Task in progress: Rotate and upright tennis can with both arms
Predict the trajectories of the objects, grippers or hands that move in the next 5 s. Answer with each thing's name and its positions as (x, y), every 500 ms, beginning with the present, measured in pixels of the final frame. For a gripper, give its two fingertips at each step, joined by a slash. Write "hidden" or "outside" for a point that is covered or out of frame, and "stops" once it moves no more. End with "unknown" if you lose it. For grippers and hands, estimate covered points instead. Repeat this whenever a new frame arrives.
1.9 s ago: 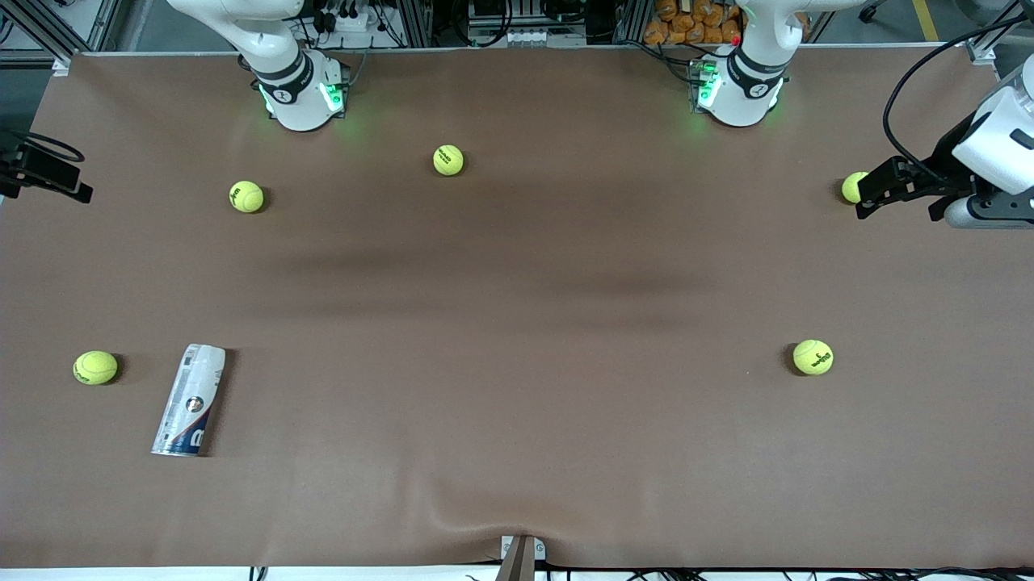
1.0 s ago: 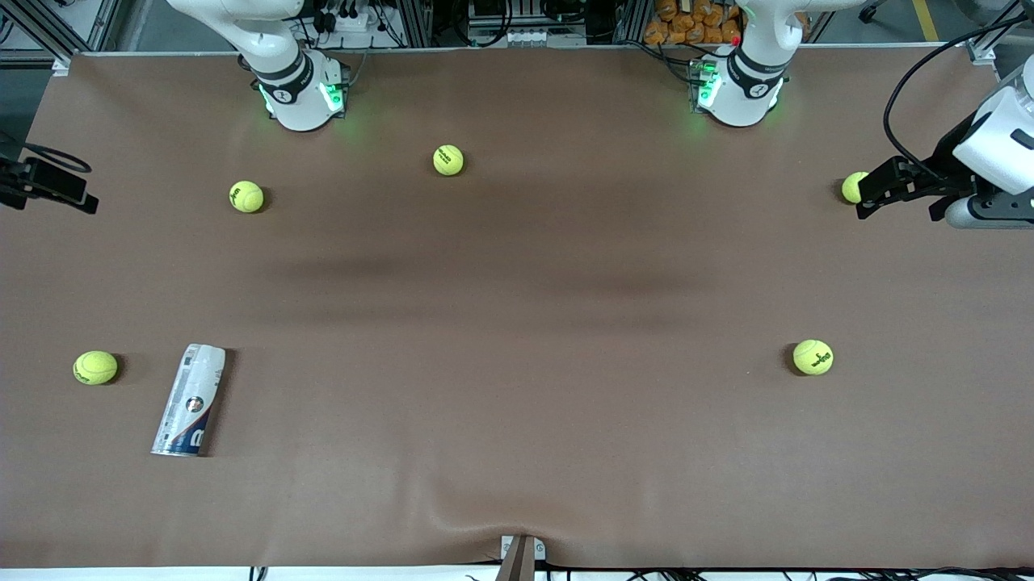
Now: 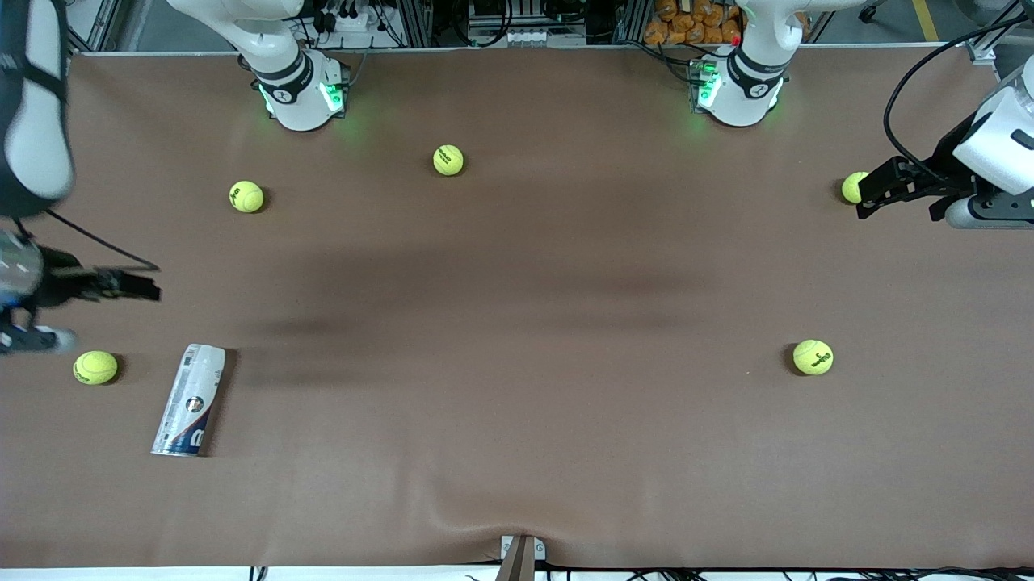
white and blue tennis ball can: (189, 400) (189, 400) (194, 399) (199, 398) (202, 397) (202, 397) (204, 400) (219, 410) (291, 412) (395, 394) (455, 369)
robot's right gripper: (95, 293)/(152, 293) (162, 361)/(209, 362) (168, 387)/(213, 384) (173, 387)/(216, 384) (178, 388)/(220, 383) (179, 393)/(221, 383) (183, 396)/(217, 387) (197, 411)/(232, 395) (278, 420)/(308, 394) (387, 411)/(412, 376) (445, 400)/(463, 360)

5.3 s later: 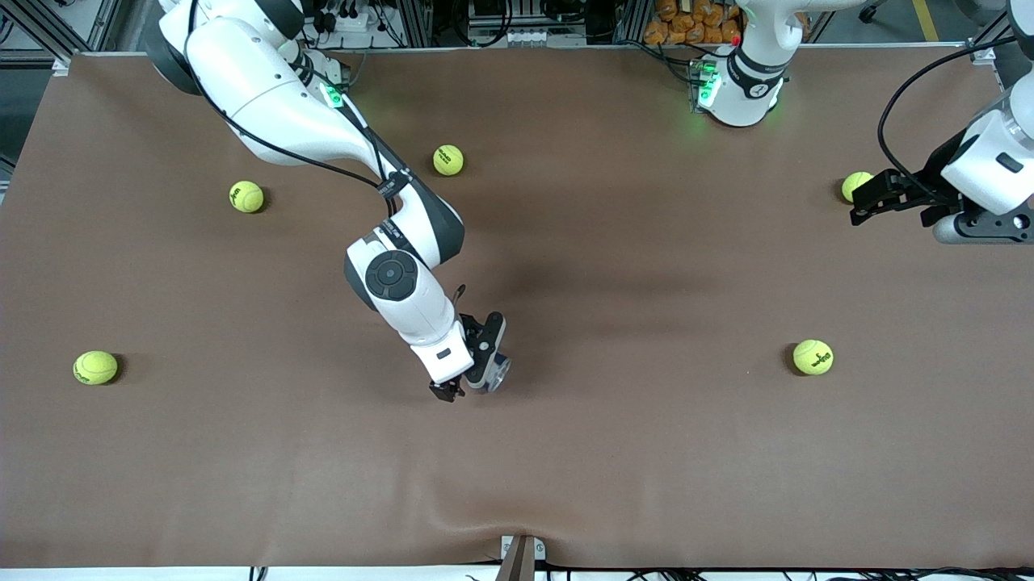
white and blue tennis ball can: (472, 352) (482, 326) (493, 301) (499, 289) (498, 291) (485, 311) (479, 319) (486, 308) (493, 298) stops
robot's left gripper: (855, 220)/(920, 220) (842, 227)/(905, 229) (786, 230)/(836, 237) (741, 243)/(777, 258) (719, 251)/(743, 267) (644, 260)/(667, 274) (622, 283)/(645, 297) (594, 302)/(618, 317) (572, 314)/(590, 331) (556, 314)/(575, 332) (533, 318)/(554, 335)
robot's right gripper: (460, 394)/(475, 354) (453, 395)/(476, 356) (397, 402)/(437, 371) (286, 400)/(335, 380) (160, 362)/(216, 352) (46, 276)/(113, 276) outside/(65, 217) outside/(39, 181) outside/(71, 175) (5, 173)/(75, 174) (0, 177)/(72, 179)

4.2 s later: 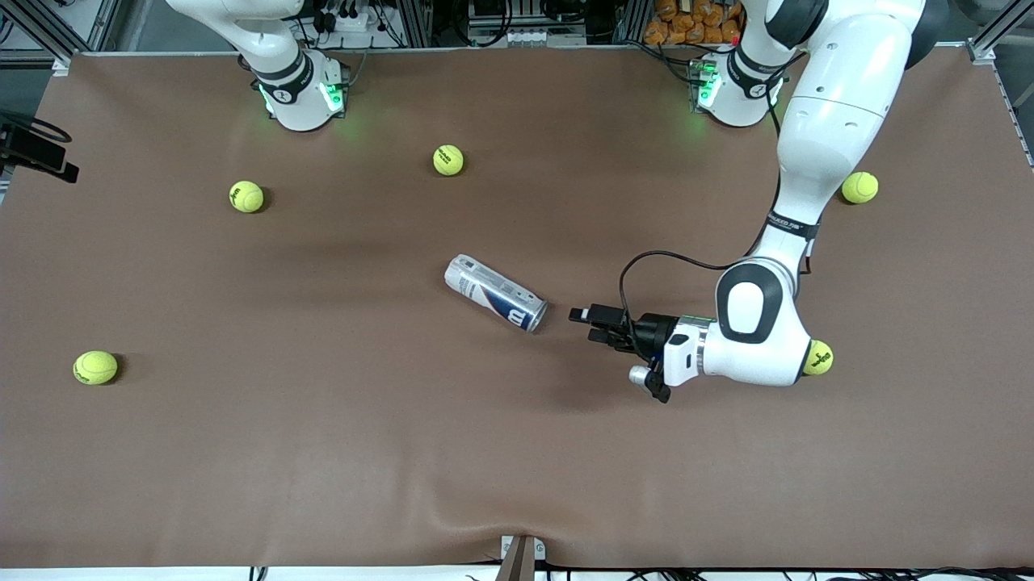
robot's left gripper: (569, 315)/(587, 333) (548, 314)/(568, 332) (520, 315)/(542, 332) (516, 316)/(538, 333) (511, 314)/(533, 331) (505, 316)/(523, 329) (525, 336)/(526, 337) (513, 326)/(524, 334) (506, 318)/(513, 324) (516, 328)/(518, 329) (530, 313)/(533, 314)
robot's right gripper: (2, 170)/(72, 175) (5, 174)/(76, 175) outside/(67, 181) outside/(69, 182) (1, 182)/(73, 183) (7, 184)/(78, 184) (14, 185)/(84, 185) stops

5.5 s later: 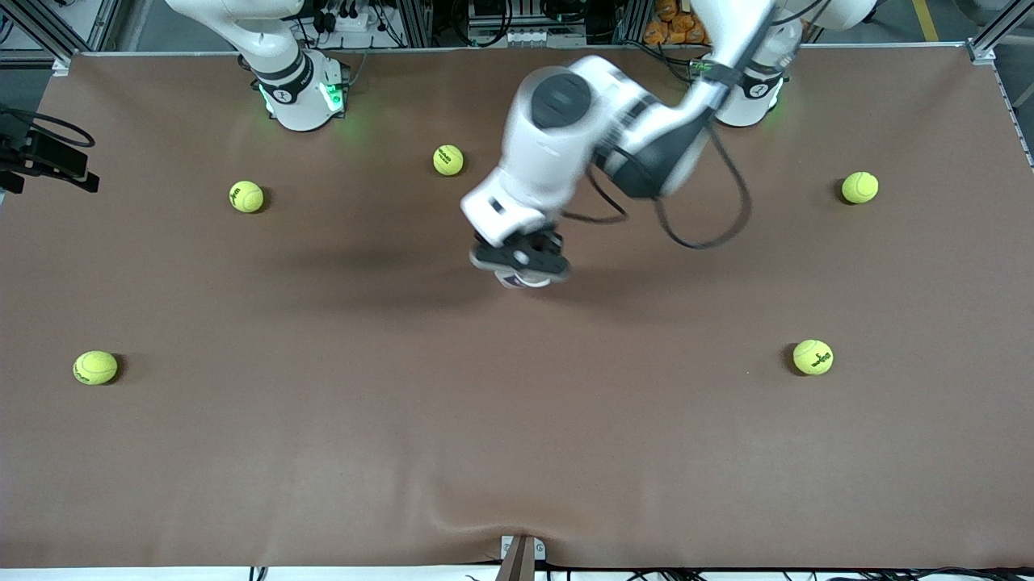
white and blue tennis ball can: (522, 265) (545, 274) (535, 276) (525, 276) stops
robot's left gripper: (507, 262)/(510, 263) (523, 273)/(526, 273) (510, 278)/(513, 278) (503, 278)/(506, 278) (506, 280)/(509, 280) (497, 282)/(521, 282) (480, 277)/(530, 277) (475, 271)/(525, 270) (499, 273)/(554, 268) (603, 293)/(666, 287) (743, 314)/(815, 315)
robot's right gripper: (23, 186)/(93, 185) (23, 187)/(93, 185) (23, 187)/(94, 185) (23, 187)/(94, 185) (27, 190)/(96, 188) (34, 197)/(102, 196) (34, 197)/(102, 196) (36, 199)/(104, 197) (45, 203)/(113, 200) stops

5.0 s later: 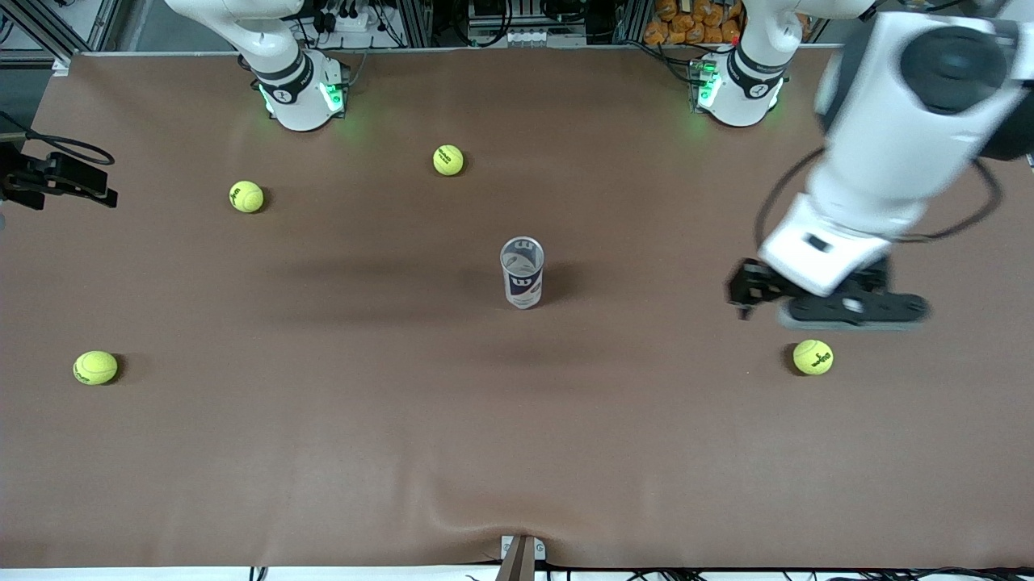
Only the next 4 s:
robot's left gripper: (748, 315)/(819, 316) (890, 299)/(964, 303) (890, 246)/(965, 251) (886, 218)/(955, 223) (887, 222)/(957, 227) (907, 223)/(978, 225) stops

